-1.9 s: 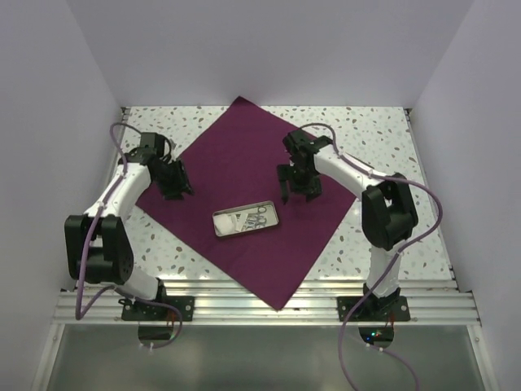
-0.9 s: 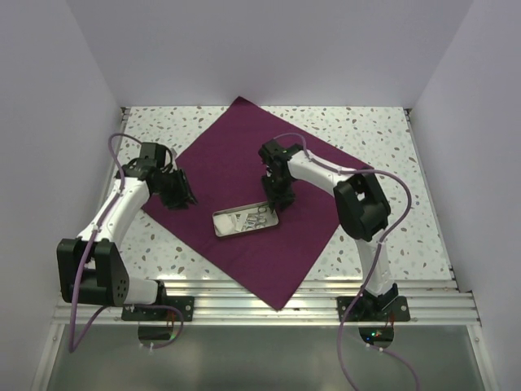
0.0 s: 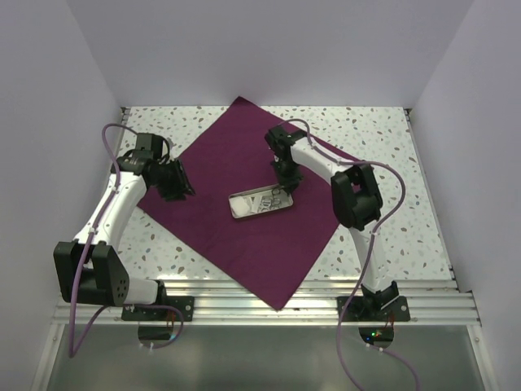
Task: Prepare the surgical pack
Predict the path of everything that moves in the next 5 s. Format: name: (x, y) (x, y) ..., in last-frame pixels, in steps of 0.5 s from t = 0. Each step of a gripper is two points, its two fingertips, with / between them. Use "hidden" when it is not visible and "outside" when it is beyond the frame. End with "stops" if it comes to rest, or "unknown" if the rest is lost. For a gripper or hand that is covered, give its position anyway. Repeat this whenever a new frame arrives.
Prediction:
metal instrument tray: (260, 201) (256, 193) (255, 191) (256, 193) (256, 194) (259, 199) (259, 199) (258, 197) (256, 192) stops
robot's left gripper: (186, 197)/(194, 193) (185, 201)/(193, 197) (185, 201)/(193, 197) (185, 202)/(193, 199) (185, 203)/(194, 199) (185, 205)/(193, 201) (184, 205)/(194, 201) (184, 205)/(193, 201) (183, 205)/(194, 201) (182, 204)/(194, 199) (187, 221)/(196, 216)
robot's right gripper: (289, 193)/(289, 193) (283, 184)/(284, 184) (282, 183)/(283, 183) (284, 186)/(284, 186) (284, 187)/(285, 187) (287, 191)/(287, 191) (287, 192)/(289, 192) (286, 189)/(287, 189) (281, 189)/(290, 187) (287, 201)/(305, 195) (291, 275)/(307, 276)

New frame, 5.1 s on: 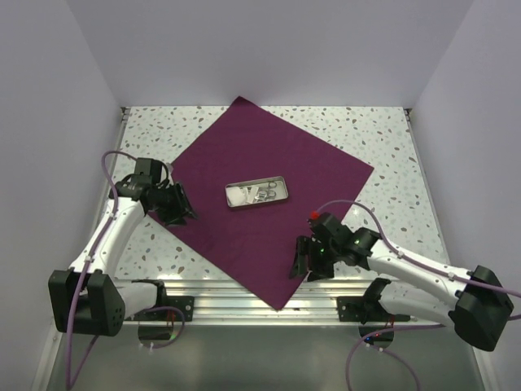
purple cloth: (256, 198) (256, 198) (256, 198) (256, 198) (255, 192) (252, 175) (251, 171) stops
robot's left gripper: (187, 222)/(197, 217) (188, 221)/(197, 216) (188, 221)/(197, 216) (188, 221)/(197, 216) (186, 218)/(195, 213) (178, 205)/(188, 201) (182, 207)/(191, 203) (184, 206)/(193, 202) (184, 207)/(193, 203) (175, 197)/(187, 191) (136, 205)/(149, 193)
robot's right gripper: (290, 276)/(307, 279) (281, 296)/(294, 302) (278, 297)/(288, 302) (276, 299)/(282, 303) (275, 273)/(275, 273) (256, 170)/(256, 170) (246, 151)/(246, 151) (250, 139)/(250, 139) (248, 147)/(248, 147) (246, 145)/(248, 147) (244, 138)/(256, 146)

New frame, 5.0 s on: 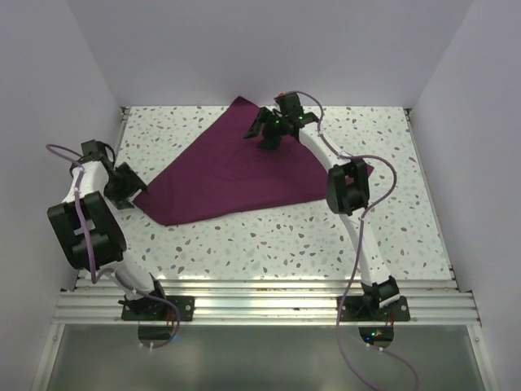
purple cloth: (251, 169) (251, 169) (251, 169) (251, 169) (251, 169) (252, 168) (252, 168) (253, 167) (256, 166) (258, 166) (266, 163)
robot's left gripper: (135, 205)/(148, 193) (139, 210)/(150, 200) (143, 207)/(147, 203) (146, 201)/(146, 201) (148, 202)/(148, 202) (149, 197)/(149, 197) (151, 190)/(151, 190) (158, 181)/(158, 181) (169, 177)/(169, 177) (176, 172)/(176, 172) (193, 157)/(193, 157)
robot's right gripper: (245, 138)/(257, 147) (257, 152)/(271, 157) (263, 160)/(278, 165) (267, 163)/(270, 164) (215, 198)/(215, 198) (217, 205)/(217, 205) (214, 202)/(214, 202) (211, 201)/(211, 201) (218, 204)/(218, 204) (213, 215)/(213, 215) (243, 174)/(243, 174)

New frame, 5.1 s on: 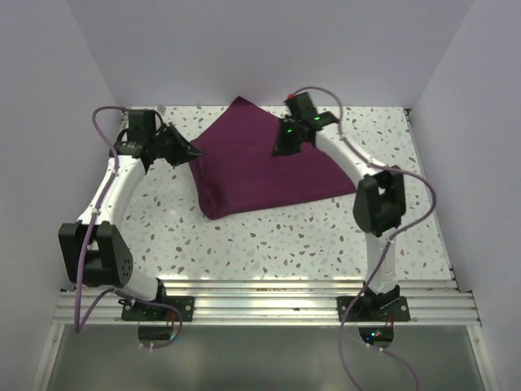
robot's left gripper: (201, 153)/(201, 153) (251, 154)/(251, 154) (274, 158)/(274, 158) (283, 165)/(283, 165) (286, 173)/(286, 173) (279, 171)/(290, 168) (241, 163)/(241, 163) (247, 190)/(247, 190) (239, 201)/(239, 201) (252, 175)/(252, 175) (254, 183)/(255, 183)
robot's right gripper: (273, 155)/(273, 155) (312, 176)/(312, 176) (311, 176)/(311, 176) (311, 176)/(311, 176) (310, 177)/(310, 177) (309, 176)/(309, 176) (299, 168)/(302, 169) (258, 192)/(259, 193) (287, 188)/(288, 188) (310, 186)/(310, 186) (303, 198)/(303, 198)

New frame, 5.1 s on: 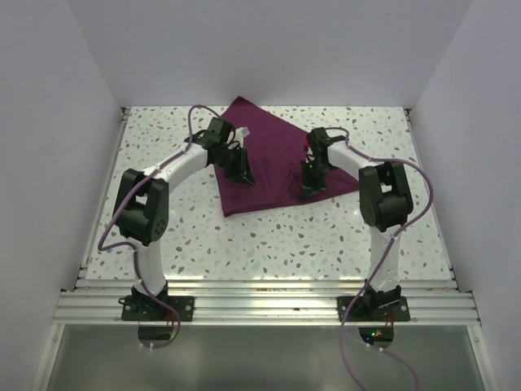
purple cloth: (277, 162) (277, 162) (277, 162) (277, 162) (278, 162) (278, 162) (278, 162) (278, 162) (278, 162) (272, 161) (259, 160)
robot's left gripper: (254, 183)/(255, 183) (253, 182)/(254, 182) (251, 182)/(252, 182) (250, 183)/(251, 182) (248, 187)/(249, 187) (248, 187)/(248, 187) (247, 189)/(248, 188) (248, 189)/(249, 189) (247, 189)/(247, 189) (241, 186)/(242, 186) (228, 181)/(229, 181)
robot's right gripper: (303, 198)/(303, 198) (303, 192)/(303, 192) (302, 194)/(302, 194) (316, 195)/(316, 195) (332, 188)/(332, 188) (342, 186)/(342, 186) (363, 174)/(376, 181) (365, 164)/(377, 169) (368, 161)/(368, 161) (340, 134)/(340, 134) (266, 135)/(266, 135)

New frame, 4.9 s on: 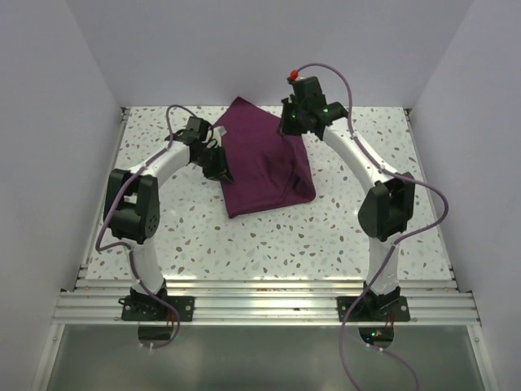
robot's left gripper: (232, 181)/(233, 181) (222, 196)/(223, 196) (221, 198)/(221, 198) (220, 198)/(221, 198) (205, 196)/(207, 195) (201, 190)/(210, 185) (210, 193)/(216, 189) (213, 193)/(214, 192) (210, 177)/(213, 175) (243, 181)/(245, 180) (206, 172)/(215, 167)
robot's right gripper: (280, 131)/(280, 131) (238, 145)/(238, 145) (223, 162)/(223, 162) (216, 167)/(216, 167) (215, 182)/(216, 182) (226, 178)/(236, 177) (259, 193)/(259, 193) (266, 200)/(266, 200) (280, 199)/(280, 199) (285, 211)/(285, 211) (278, 176)/(282, 177)

